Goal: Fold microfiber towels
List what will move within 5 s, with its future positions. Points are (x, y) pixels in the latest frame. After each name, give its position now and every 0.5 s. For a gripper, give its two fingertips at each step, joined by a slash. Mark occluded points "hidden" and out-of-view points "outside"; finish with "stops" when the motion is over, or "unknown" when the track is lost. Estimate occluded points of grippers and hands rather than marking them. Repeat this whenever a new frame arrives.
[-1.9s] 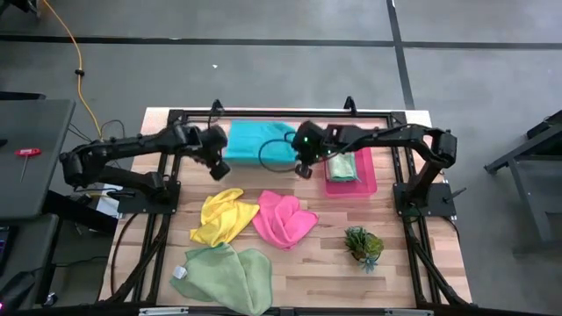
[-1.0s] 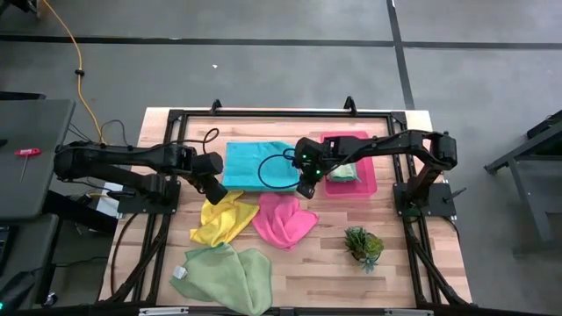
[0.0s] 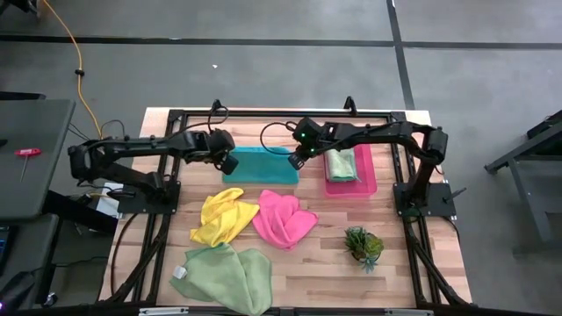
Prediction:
robot's left gripper: (220, 153)/(220, 153) (222, 150)/(222, 150) (221, 146)/(222, 147) (215, 140)/(220, 143) (226, 144)/(228, 146) (231, 156)/(231, 156) (222, 160)/(222, 160) (217, 151)/(217, 151) (223, 170)/(224, 174) (221, 172)/(224, 181) (219, 174)/(220, 179)
robot's right gripper: (296, 153)/(296, 153) (297, 148)/(297, 148) (297, 147)/(298, 147) (294, 138)/(301, 134) (292, 149)/(298, 144) (291, 166)/(292, 166) (293, 166)/(293, 166) (290, 156)/(290, 156) (285, 166)/(285, 165) (285, 164)/(288, 156) (286, 165)/(288, 158)

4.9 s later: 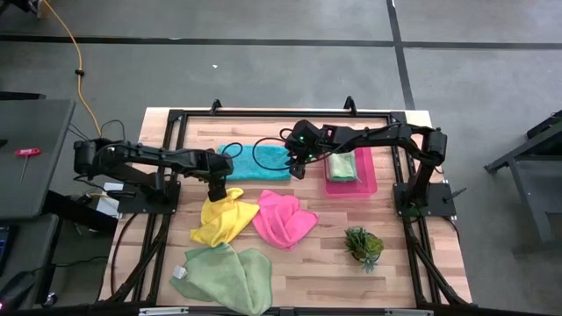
blue microfiber towel: (254, 162) (255, 162) (256, 165) (257, 167) (258, 167) (257, 164) (258, 164) (260, 178) (259, 174) (260, 179) (259, 182)
robot's left gripper: (219, 174)/(221, 181) (219, 176)/(219, 176) (219, 176)/(219, 176) (218, 188)/(218, 188) (219, 176)/(219, 176) (217, 170)/(217, 170) (220, 177)/(220, 177) (222, 197)/(222, 197) (221, 178)/(221, 178) (223, 192)/(223, 192) (223, 183)/(223, 183)
robot's right gripper: (285, 164)/(287, 157) (288, 181)/(288, 173) (288, 184)/(287, 180) (293, 184)/(293, 184) (293, 174)/(293, 174) (289, 164)/(289, 164) (291, 169)/(291, 169) (294, 187)/(294, 187) (293, 170)/(293, 170) (294, 181)/(294, 181) (298, 175)/(298, 175)

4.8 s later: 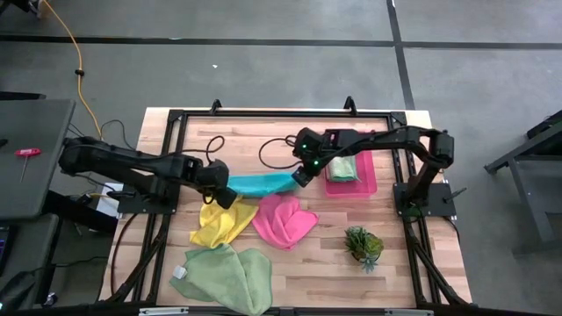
blue microfiber towel: (260, 183) (258, 179) (256, 174) (252, 173) (248, 173) stops
robot's left gripper: (226, 191)/(226, 191) (219, 181)/(219, 181) (220, 172)/(220, 172) (218, 177)/(218, 177) (213, 177)/(213, 177) (211, 174)/(212, 174) (199, 168)/(207, 169) (221, 165)/(227, 168) (216, 169)/(216, 169) (220, 168)/(220, 168) (231, 156)/(231, 156)
robot's right gripper: (298, 181)/(298, 181) (295, 172)/(295, 172) (293, 161)/(293, 161) (289, 161)/(289, 161) (285, 158)/(285, 158) (280, 153)/(288, 151) (279, 153)/(287, 151) (278, 163)/(280, 159) (277, 160)/(277, 160) (286, 172)/(286, 172) (285, 167)/(285, 167)

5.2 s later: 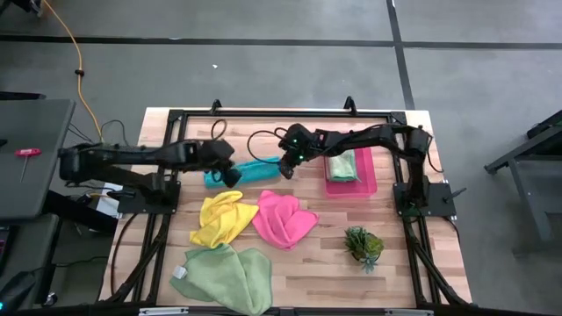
blue microfiber towel: (244, 173) (247, 172) (254, 168) stops
robot's left gripper: (234, 165)/(234, 165) (219, 183)/(219, 183) (228, 173)/(228, 173) (226, 178)/(226, 178) (229, 171)/(229, 171) (237, 154)/(237, 154) stops
robot's right gripper: (277, 165)/(277, 165) (276, 170)/(276, 170) (282, 179)/(282, 179) (290, 172)/(290, 172) (295, 158)/(295, 158) (291, 157)/(297, 155) (289, 163)/(298, 159) (286, 165)/(295, 161) (290, 158)/(299, 154) (276, 152)/(283, 149) (284, 155)/(285, 155)

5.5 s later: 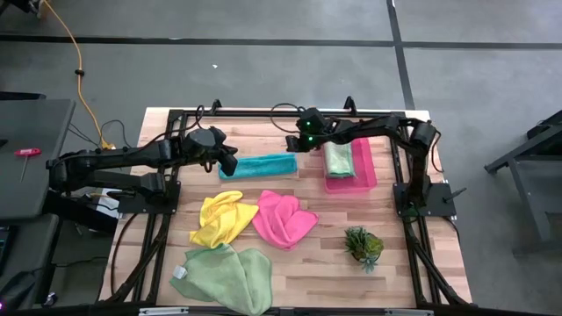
blue microfiber towel: (257, 166) (257, 166) (257, 166) (257, 166) (257, 166) (257, 166) (264, 167) (283, 169) (289, 170) (287, 171) (284, 172)
pink plastic tray: (348, 160) (354, 161) (361, 162) (371, 162) stops
folded pale green towel: (339, 156) (346, 157) (354, 158) (362, 159) stops
robot's left gripper: (237, 150)/(237, 150) (237, 150)/(237, 150) (237, 150)/(237, 150) (238, 152)/(238, 152) (227, 161)/(227, 161) (227, 172)/(227, 172) (230, 172)/(230, 172) (250, 172)/(250, 172) (247, 183)/(247, 183) (256, 182)/(256, 182) (258, 177)/(258, 177)
robot's right gripper: (287, 151)/(287, 151) (301, 154)/(301, 154) (301, 174)/(301, 174) (307, 167)/(307, 167) (291, 165)/(297, 163) (284, 165)/(293, 162) (301, 167)/(302, 167) (319, 161)/(319, 161) (316, 163)/(316, 163) (314, 165)/(314, 165) (311, 168)/(311, 168)

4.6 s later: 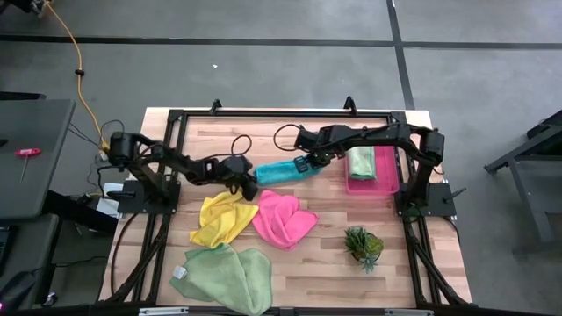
robot's left gripper: (257, 180)/(257, 180) (258, 178)/(258, 178) (259, 177)/(259, 177) (259, 177)/(259, 177) (260, 177)/(260, 177) (260, 177)/(260, 177) (260, 177)/(260, 177) (260, 177)/(260, 177) (260, 177)/(260, 177) (257, 167)/(257, 167) (278, 178)/(278, 178)
robot's right gripper: (314, 166)/(314, 166) (304, 168)/(304, 168) (286, 169)/(286, 169) (283, 169)/(284, 169) (261, 162)/(268, 162) (285, 158)/(293, 155) (288, 167)/(296, 166) (285, 172)/(286, 171) (279, 165)/(280, 164) (297, 153)/(298, 152) (297, 168)/(298, 167)

